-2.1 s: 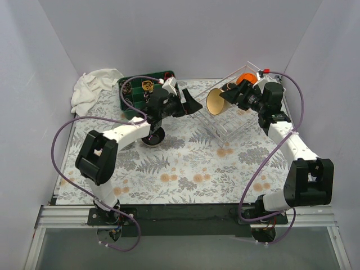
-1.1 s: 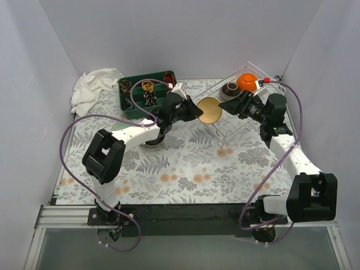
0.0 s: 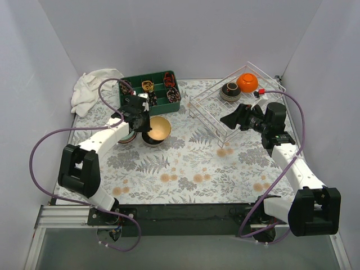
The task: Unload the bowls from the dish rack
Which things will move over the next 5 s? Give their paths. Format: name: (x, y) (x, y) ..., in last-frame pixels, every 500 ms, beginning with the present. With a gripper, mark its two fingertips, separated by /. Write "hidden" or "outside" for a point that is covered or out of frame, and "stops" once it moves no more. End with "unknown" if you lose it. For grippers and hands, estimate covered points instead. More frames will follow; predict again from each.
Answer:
tan bowl: (159, 128) (155, 133) stops
robot's left gripper: (148, 129)/(149, 129) (144, 134)/(147, 134) (138, 130)/(151, 130) (142, 128)/(154, 127) (143, 135)/(155, 133) (141, 127)/(155, 125) (131, 122)/(150, 120) (126, 119)/(146, 117) stops
robot's right gripper: (221, 118)/(231, 118) (222, 118)/(233, 118) (223, 118)/(234, 118) (224, 116)/(236, 117) (224, 117)/(236, 118) (230, 103)/(242, 106) (235, 87)/(247, 94) (235, 85)/(245, 94) (233, 88)/(241, 98) stops

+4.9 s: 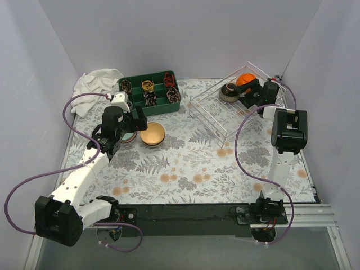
dark patterned bowl: (229, 92) (229, 94) (228, 94) (232, 97) (235, 102) (233, 106) (219, 100) hidden (183, 134) (183, 130) (181, 133)
robot's left gripper: (126, 120)/(146, 118) (127, 120)/(146, 118) (127, 120)/(147, 118) (127, 120)/(147, 118) (128, 120)/(148, 118) (128, 120)/(148, 118) (129, 120)/(148, 119) (131, 120)/(150, 120) (136, 123)/(155, 123) (144, 126)/(160, 124) (155, 125)/(170, 121)
robot's right gripper: (234, 88)/(238, 98) (235, 90)/(239, 98) (233, 88)/(239, 95) (234, 91)/(242, 97) (236, 94)/(246, 98) (232, 99)/(243, 101) (215, 96)/(229, 91) (188, 123)/(198, 110) (179, 143)/(183, 130) (177, 140)/(177, 132) (177, 143)/(174, 136)

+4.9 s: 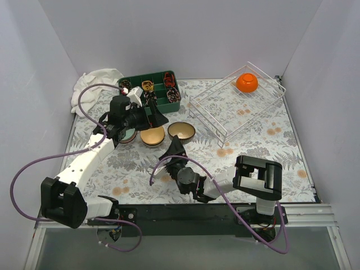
dark patterned bowl: (181, 132) (180, 136) (178, 138) (169, 125) (157, 127) (153, 129) stops
robot's left gripper: (153, 124)/(168, 120) (167, 137)/(176, 135) (169, 138)/(171, 138) (159, 124)/(161, 124) (146, 126)/(148, 125) (143, 127)/(145, 127) (140, 126)/(149, 125) (141, 120)/(150, 119) (145, 128)/(153, 126) (142, 122)/(152, 120) (130, 115)/(146, 113)
robot's right gripper: (177, 143)/(174, 136) (176, 146)/(172, 139) (174, 148)/(170, 142) (179, 150)/(176, 142) (179, 154)/(185, 140) (185, 158)/(196, 143) (186, 157)/(198, 143) (189, 154)/(202, 141) (192, 151)/(205, 139) (197, 132)/(213, 122) (236, 92)/(255, 94)

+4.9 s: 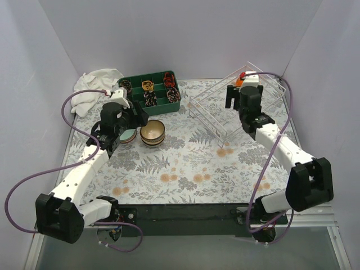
orange bowl with white inside: (247, 83) (247, 83) (247, 83) (246, 82) (245, 82) (245, 81) (248, 83) (245, 87) (242, 86) (236, 87) (210, 101)
robot's left gripper: (134, 116)/(147, 114) (122, 115)/(142, 112) (122, 117)/(142, 113) (122, 117)/(142, 113) (122, 117)/(142, 114) (123, 117)/(143, 114) (124, 117)/(143, 114) (123, 115)/(143, 113) (124, 116)/(144, 114) stops
robot's right gripper: (230, 97)/(250, 97) (248, 85)/(264, 92) (248, 82)/(259, 94) (250, 75)/(257, 88) (249, 77)/(253, 91) (249, 77)/(252, 90) (252, 82)/(254, 92) (249, 84)/(252, 95) (245, 84)/(251, 92) (241, 86)/(251, 90) (207, 104)/(220, 99)

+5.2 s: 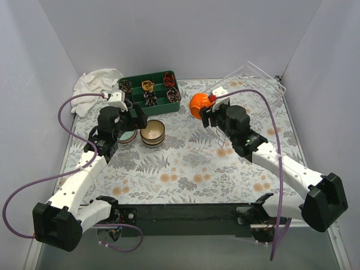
orange bowl with white inside: (201, 106) (188, 125) (183, 135) (178, 142) (177, 144) (175, 144) (162, 135) (147, 144) (139, 151) (136, 153) (137, 154)
robot's left gripper: (127, 117)/(147, 115) (139, 120)/(156, 120) (150, 126)/(167, 125) (162, 140)/(177, 138) (166, 142)/(169, 141) (164, 140)/(165, 140) (148, 132)/(149, 132) (133, 145)/(134, 145) (125, 155)/(127, 154) (124, 158)/(125, 157) (122, 158)/(128, 152)
robot's right gripper: (200, 111)/(213, 104) (184, 136)/(192, 124) (180, 147)/(179, 139) (176, 151)/(175, 144) (175, 153)/(173, 147) (176, 157)/(174, 149) (187, 161)/(187, 152) (185, 160)/(196, 146) (187, 154)/(202, 140) (194, 151)/(210, 140) (198, 147)/(215, 138)

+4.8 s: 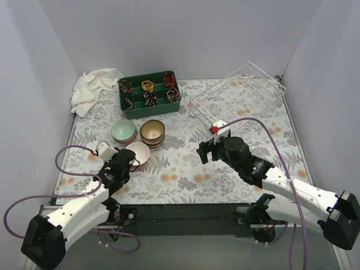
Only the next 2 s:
robot's left gripper: (123, 158)/(126, 155) (117, 154)/(130, 141) (99, 139)/(119, 131) (80, 147)/(99, 143) (84, 147)/(103, 143)
robot's right gripper: (197, 149)/(213, 139) (207, 142)/(226, 136) (241, 130)/(262, 133) (263, 133)/(286, 138) (266, 138)/(289, 143)

